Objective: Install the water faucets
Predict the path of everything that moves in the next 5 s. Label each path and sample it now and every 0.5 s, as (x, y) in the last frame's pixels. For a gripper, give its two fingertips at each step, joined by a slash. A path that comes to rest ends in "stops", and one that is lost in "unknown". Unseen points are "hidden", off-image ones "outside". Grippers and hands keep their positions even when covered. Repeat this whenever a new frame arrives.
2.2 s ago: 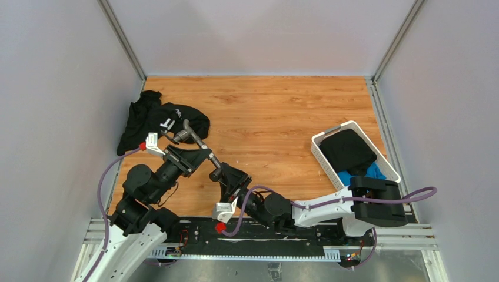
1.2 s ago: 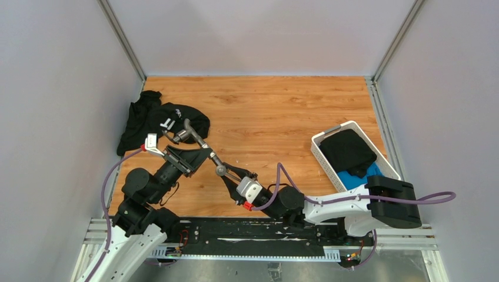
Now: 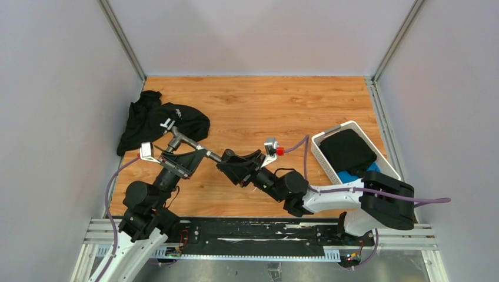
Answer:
robot's right gripper: (219, 160)/(222, 157) (220, 158)/(222, 156) (222, 156)/(222, 157) (228, 159)/(227, 163) (226, 156)/(224, 161) (227, 155)/(225, 160) (229, 154)/(228, 159) (232, 150)/(230, 157) (235, 147)/(232, 156) (239, 152)/(236, 162) (246, 149)/(243, 157)

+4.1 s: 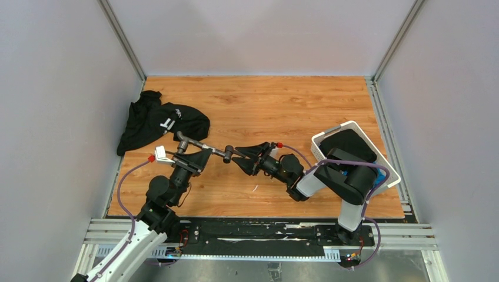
dark metal faucet with spout and lever: (183, 143) (184, 143) (184, 143) (185, 143) (185, 143) (185, 143) (184, 144) (180, 142) (179, 142) (180, 148) (182, 157)
short dark metal faucet valve with lever: (228, 155) (226, 157) (225, 159) (223, 160) (223, 160) (223, 161) (222, 162) (220, 163) (220, 163) (220, 167) (218, 173)
silver pipe connector: (207, 150) (206, 151) (205, 152) (204, 153) (204, 153) (204, 153) (204, 153) (202, 151) (202, 150) (202, 156) (201, 164)
robot's left gripper: (209, 149)/(210, 148) (208, 151)/(210, 149) (204, 148)/(206, 146) (205, 153)/(207, 150) (205, 153)/(207, 151) (205, 154)/(207, 151) (205, 153)/(207, 151) (203, 151)/(205, 149) (203, 150)/(205, 148) (207, 159)/(209, 156) (200, 165)/(202, 162)
robot's right gripper: (236, 147)/(233, 156) (242, 154)/(239, 163) (247, 147)/(246, 153) (250, 155)/(256, 145) (230, 177)/(236, 162) (222, 165)/(231, 151) (218, 163)/(221, 157) (218, 158)/(219, 155) (218, 155)/(218, 158) (224, 161)/(224, 166) (227, 159)/(226, 170)

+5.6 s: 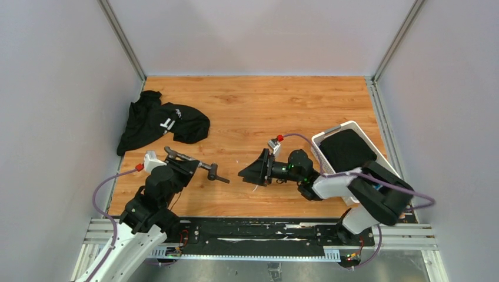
short dark metal faucet valve with lever: (214, 172) (213, 172) (212, 171) (211, 171) (213, 168) (215, 166) (218, 166) (219, 167) (220, 168) (221, 166) (222, 164)
robot's right gripper: (238, 173)/(243, 178) (237, 190)/(247, 168) (215, 187)/(224, 164) (205, 178)/(213, 162) (206, 173)/(210, 165) (214, 159)/(217, 155) (221, 160)/(224, 162) (229, 171)/(243, 149) (227, 183)/(230, 166) (215, 175)/(217, 165) (216, 170)/(217, 167)

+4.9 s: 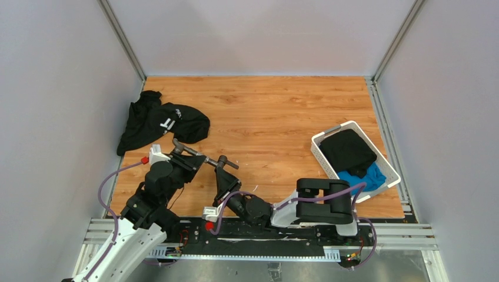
short dark metal faucet valve with lever: (222, 164) (220, 166) (217, 169) (215, 172) (215, 172) (214, 172) (213, 171) (213, 172) (214, 173) (215, 170) (217, 165)
robot's right gripper: (217, 170)/(218, 168) (218, 168)/(220, 163) (219, 167)/(221, 163) (218, 164)/(225, 160) (219, 184)/(231, 160) (220, 196)/(218, 182) (216, 183)/(214, 174) (216, 175)/(216, 167) (215, 169)/(216, 166) stops

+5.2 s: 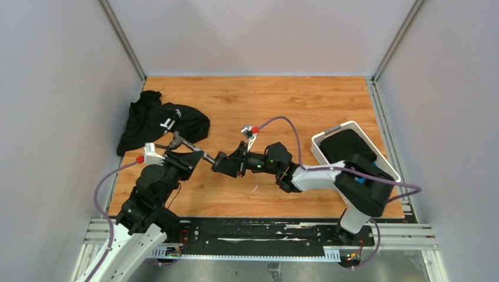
short dark metal faucet valve with lever: (218, 162) (218, 166) (220, 167) (220, 167) (219, 167) (219, 167) (219, 166) (215, 169) stops
robot's right gripper: (214, 167)/(216, 164) (227, 171)/(229, 166) (233, 179)/(245, 155) (222, 186)/(219, 173) (214, 174)/(211, 168) (214, 168)/(214, 165) (217, 167)/(220, 160) (213, 167)/(215, 164) (228, 168)/(237, 152) (233, 190)/(231, 171) (222, 176)/(215, 171)

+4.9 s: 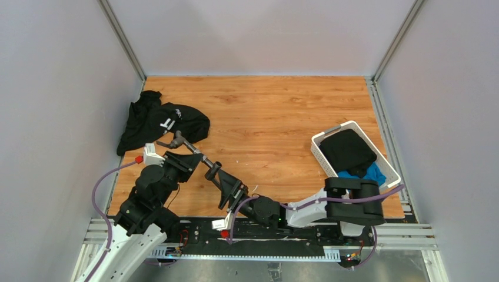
robot's right gripper: (223, 177)/(217, 171) (218, 171)/(214, 167) (214, 169)/(213, 166) (212, 170)/(214, 163) (213, 168)/(214, 165) (229, 171)/(236, 159) (221, 184)/(227, 163) (214, 175)/(210, 169) (211, 164)/(210, 162) (214, 164)/(216, 158) (213, 168)/(215, 162)

